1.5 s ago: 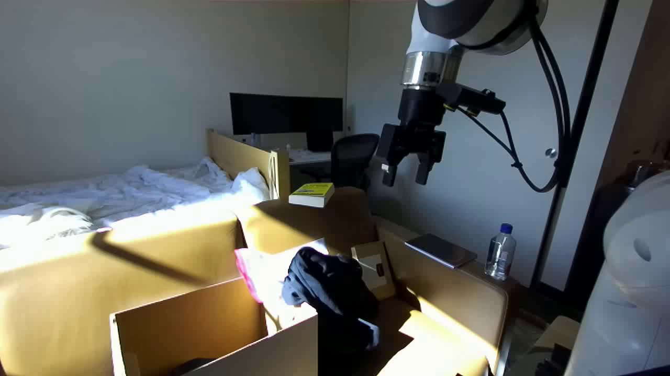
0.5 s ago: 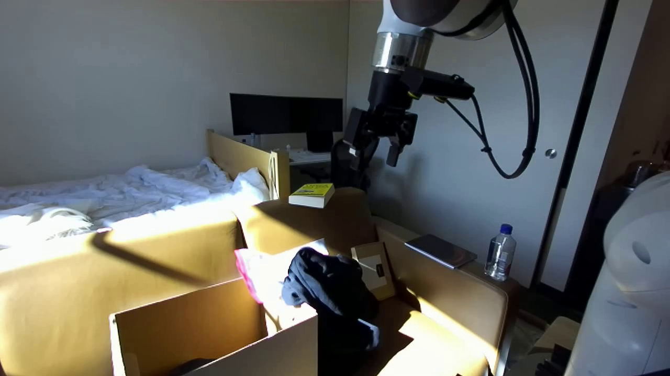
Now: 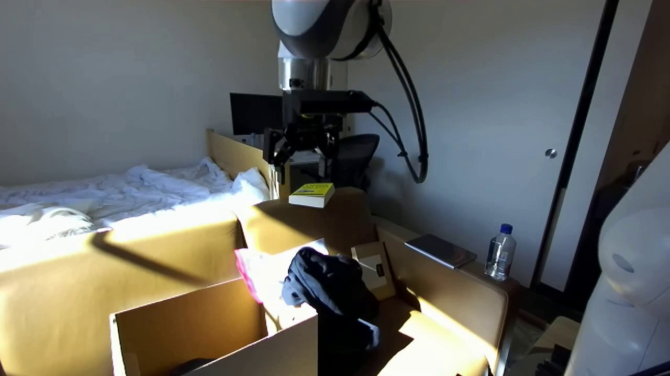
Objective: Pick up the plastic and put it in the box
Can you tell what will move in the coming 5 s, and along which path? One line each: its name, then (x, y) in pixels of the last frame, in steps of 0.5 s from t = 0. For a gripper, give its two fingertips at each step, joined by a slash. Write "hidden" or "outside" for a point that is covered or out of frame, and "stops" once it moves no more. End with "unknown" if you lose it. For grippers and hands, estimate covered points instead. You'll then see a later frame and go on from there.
gripper: (322, 175)/(284, 182) (298, 197)/(260, 205) (292, 199)/(257, 213) (278, 225)/(249, 244) (268, 237)/(240, 255) (269, 256)/(241, 274) (275, 297)/(247, 315) (267, 292)/(240, 309) (294, 279)/(274, 291) (305, 282)/(297, 289) (297, 284)/(296, 284)

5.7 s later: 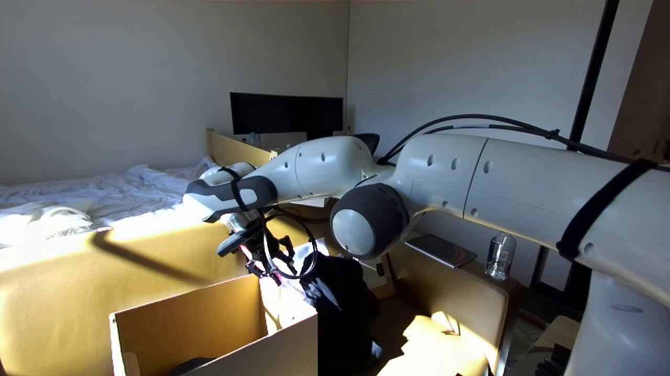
clear plastic zip bag with pink seal: (290, 275) (291, 275) (291, 275) (291, 275) (292, 273) (290, 272) (286, 270) (282, 268) (272, 265) (231, 264) (172, 291)
gripper: (296, 274)/(282, 284) (305, 265)/(281, 282) (307, 270)/(290, 282) (294, 281)/(290, 284) (300, 276)/(300, 277) (298, 265)/(297, 266) (284, 266)/(284, 267) (281, 255)/(281, 255) (262, 250)/(262, 251) (226, 241)/(226, 241) (198, 239)/(199, 240)

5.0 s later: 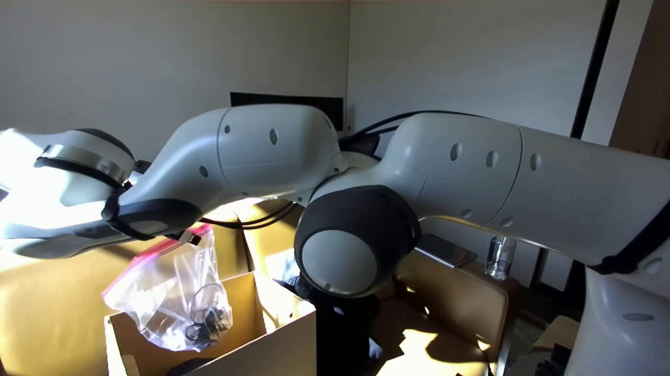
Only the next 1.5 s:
clear plastic zip bag with pink seal: (172, 291) (171, 308) (175, 347) (175, 347)
gripper: (198, 239)/(199, 240) (206, 231)/(211, 233) (207, 218)/(221, 225) (210, 211)/(228, 220)

